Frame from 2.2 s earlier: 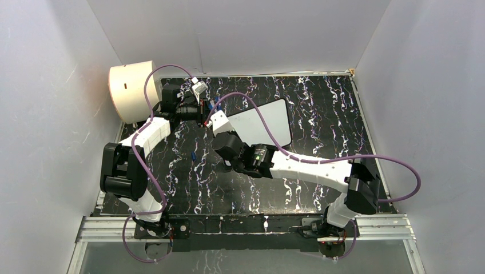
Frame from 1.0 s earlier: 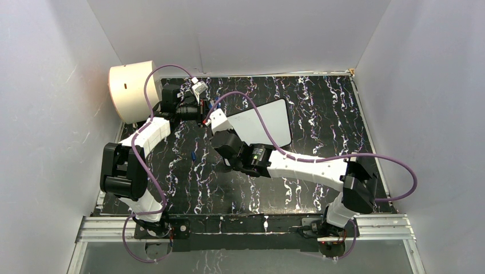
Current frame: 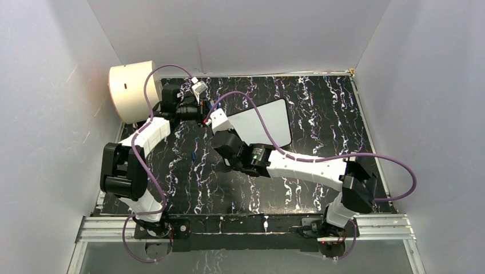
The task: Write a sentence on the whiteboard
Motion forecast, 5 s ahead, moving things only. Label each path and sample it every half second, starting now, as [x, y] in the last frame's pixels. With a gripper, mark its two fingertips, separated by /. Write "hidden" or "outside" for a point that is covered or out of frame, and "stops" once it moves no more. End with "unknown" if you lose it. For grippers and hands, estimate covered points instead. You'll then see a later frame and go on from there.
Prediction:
robot's right gripper: [225, 136]/[227, 134] [228, 136]/[229, 135] [228, 138]/[230, 137] [227, 141]/[229, 140] [227, 141]/[229, 139] [226, 141]/[228, 140] [228, 141]/[230, 140] [231, 142]/[232, 141] [235, 143]/[237, 142] [235, 136]/[236, 135] [232, 137]/[234, 136]

